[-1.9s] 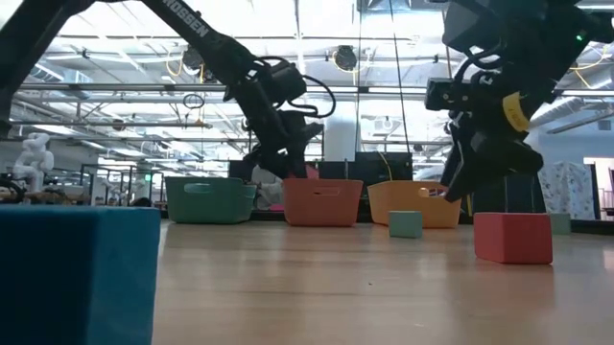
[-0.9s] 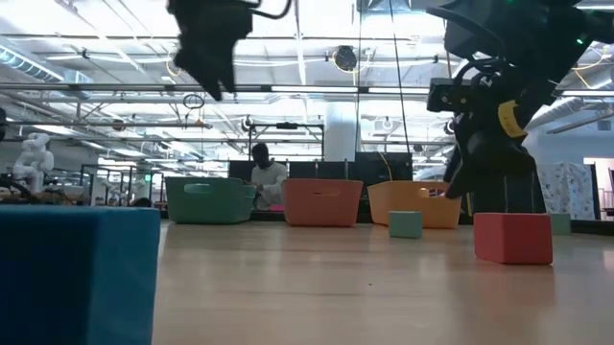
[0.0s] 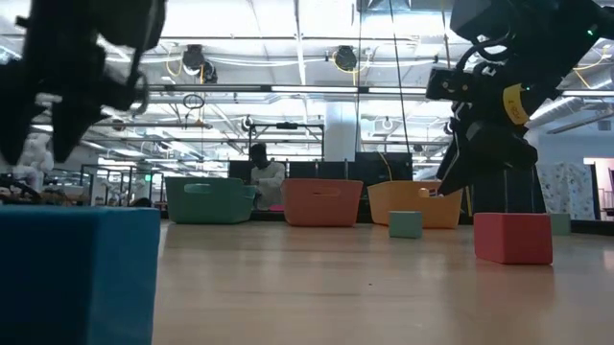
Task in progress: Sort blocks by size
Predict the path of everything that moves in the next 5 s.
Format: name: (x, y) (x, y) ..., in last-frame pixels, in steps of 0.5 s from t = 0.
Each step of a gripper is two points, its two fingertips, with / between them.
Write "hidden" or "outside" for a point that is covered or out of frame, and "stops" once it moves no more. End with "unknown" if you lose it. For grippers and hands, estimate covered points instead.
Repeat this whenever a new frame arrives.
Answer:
orange rectangular block: hidden hidden hidden hidden hidden hidden (81, 194) (206, 158) (281, 132) (310, 153) (307, 173)
robot's left gripper: (57, 161)/(10, 163) (17, 178)/outside (9, 193)/outside (3, 202)/outside outside (9, 215)/outside (90, 198)/(73, 206) (220, 153)/(217, 156) (286, 128)/(291, 130) (315, 146)/(321, 146) (308, 161)/(317, 160)
robot's right gripper: (441, 190)/(440, 177) (440, 190)/(438, 176) (439, 189)/(438, 176) (442, 189)/(440, 175) (442, 189)/(440, 175) (441, 188)/(440, 175) (433, 184)/(433, 173) (421, 177)/(423, 168) (419, 176)/(422, 167) (414, 173)/(417, 164) (414, 172)/(416, 164)

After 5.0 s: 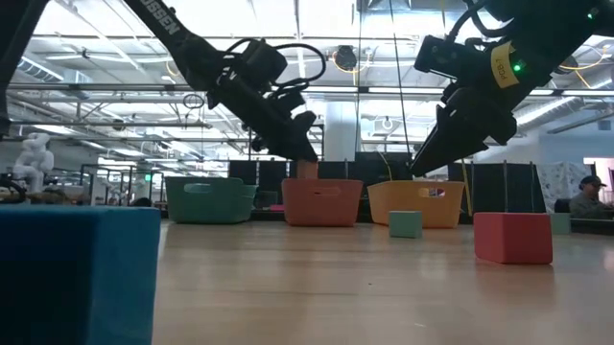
robot's left gripper: (308, 161)/(317, 160) (309, 159)/(319, 158) (330, 142)/(340, 139) (343, 132)/(353, 126) (355, 124)/(365, 117) (366, 92)/(374, 80) (361, 86)/(371, 74) (361, 83)/(370, 71) (358, 91)/(366, 80) (356, 94)/(363, 86) (366, 122)/(372, 118)
robot's right gripper: (414, 172)/(416, 164) (413, 172)/(416, 164) (414, 174)/(417, 167) (412, 180)/(411, 170) (428, 188)/(427, 180) (491, 178)/(478, 171) (584, 180)/(555, 175) outside outside outside (515, 212)/(504, 202)

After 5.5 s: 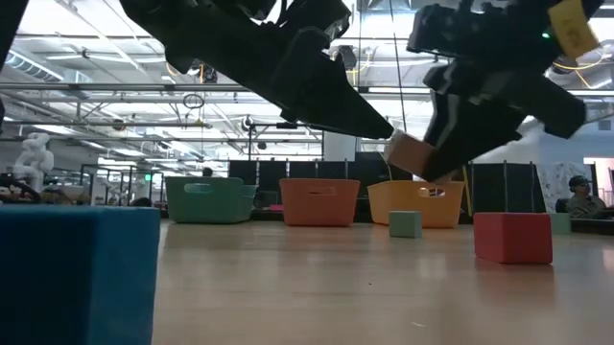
orange rectangular block: (420, 158) (387, 151) (383, 150) (377, 156) (355, 166) (330, 163) (318, 163) (313, 168) (310, 171) hidden hidden
robot's left gripper: (380, 134)/(389, 132) (378, 137)/(388, 135) (380, 138)/(384, 138) (375, 143)/(380, 143) (353, 163)/(359, 165) (326, 149)/(332, 150) (313, 160)/(319, 159) (311, 165)/(318, 164) (308, 168)/(315, 168) (304, 169)/(316, 168) (320, 129)/(329, 124)
robot's right gripper: (424, 175)/(419, 168) (392, 163)/(388, 156) (387, 160)/(384, 154) (452, 187)/(449, 170) (496, 217)/(493, 196) (495, 235)/(494, 215) (493, 235)/(491, 215) (494, 237)/(492, 218) (495, 238)/(493, 218) (492, 236)/(491, 217) (504, 192)/(497, 182)

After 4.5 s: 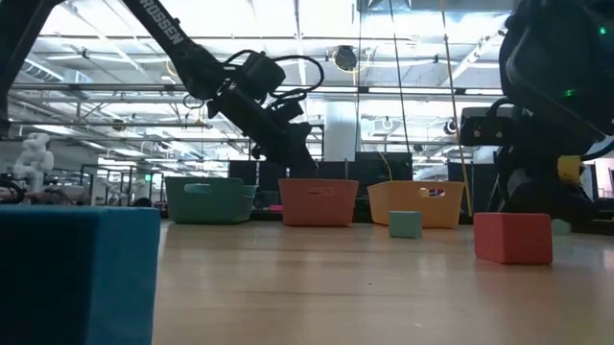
yellow rectangular block: hidden hidden hidden hidden hidden hidden hidden hidden (493, 178) (460, 164) (404, 141)
robot's left gripper: (304, 169)/(316, 168) (320, 129)/(329, 124) (343, 95)/(353, 86) (363, 90)/(374, 76) (385, 115)/(400, 103) (385, 113)/(400, 100) (385, 114)/(400, 101) (384, 116)/(399, 104) (385, 119)/(398, 108) (380, 135)/(389, 127) (376, 140)/(389, 133)
robot's right gripper: (492, 236)/(491, 217) (504, 192)/(497, 182) outside/(606, 176) outside outside outside outside outside (600, 225)/(565, 217) (460, 186)/(449, 182) (413, 165)/(406, 164)

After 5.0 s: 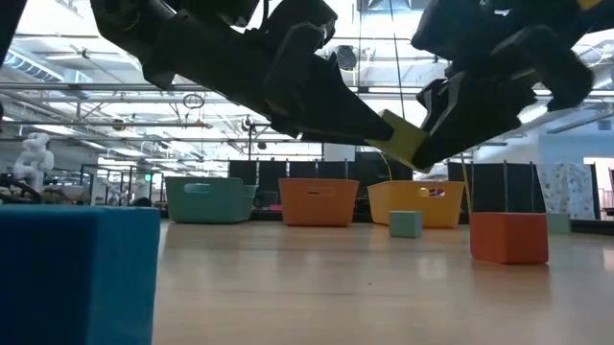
yellow rectangular block: (404, 141) (394, 139) (387, 144) (364, 143) (329, 145) (312, 162) (319, 170) hidden hidden hidden hidden
robot's left gripper: (376, 140)/(389, 133) (379, 137)/(392, 129) (382, 140)/(389, 135) (358, 138)/(365, 135) (324, 144)/(332, 144) (303, 164)/(310, 163) (314, 162)/(322, 160) (309, 180)/(316, 180) (310, 189)/(319, 189) (312, 173)/(321, 172) (345, 143)/(353, 140)
robot's right gripper: (413, 165)/(406, 164) (400, 158)/(395, 157) (401, 159)/(393, 157) (438, 192)/(433, 190) (434, 190)/(430, 187) (428, 186)/(424, 183) (420, 183)/(417, 180) (421, 184)/(417, 181) (420, 184)/(417, 182) (433, 194)/(428, 189) (568, 229)/(539, 223)

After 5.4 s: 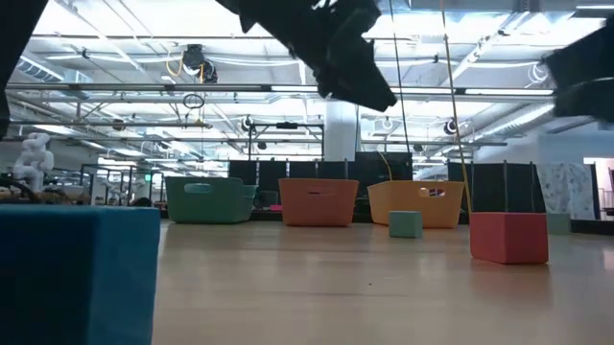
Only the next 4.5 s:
red rectangular block: hidden hidden hidden hidden hidden (512, 175) (488, 169) (446, 157) (413, 149) (409, 151)
robot's left gripper: (384, 108)/(392, 103) (394, 84)/(403, 80) (409, 79)/(421, 70) (408, 84)/(419, 74) (431, 70)/(442, 54) (422, 116)/(444, 91) (415, 131)/(437, 101) (393, 158)/(425, 123) (393, 157)/(419, 130) (395, 152)/(408, 139)
robot's right gripper: outside outside outside outside outside (565, 200)/(548, 191) (446, 168)/(442, 158) (415, 155)/(413, 145) (407, 155)/(406, 145) (403, 158)/(401, 144)

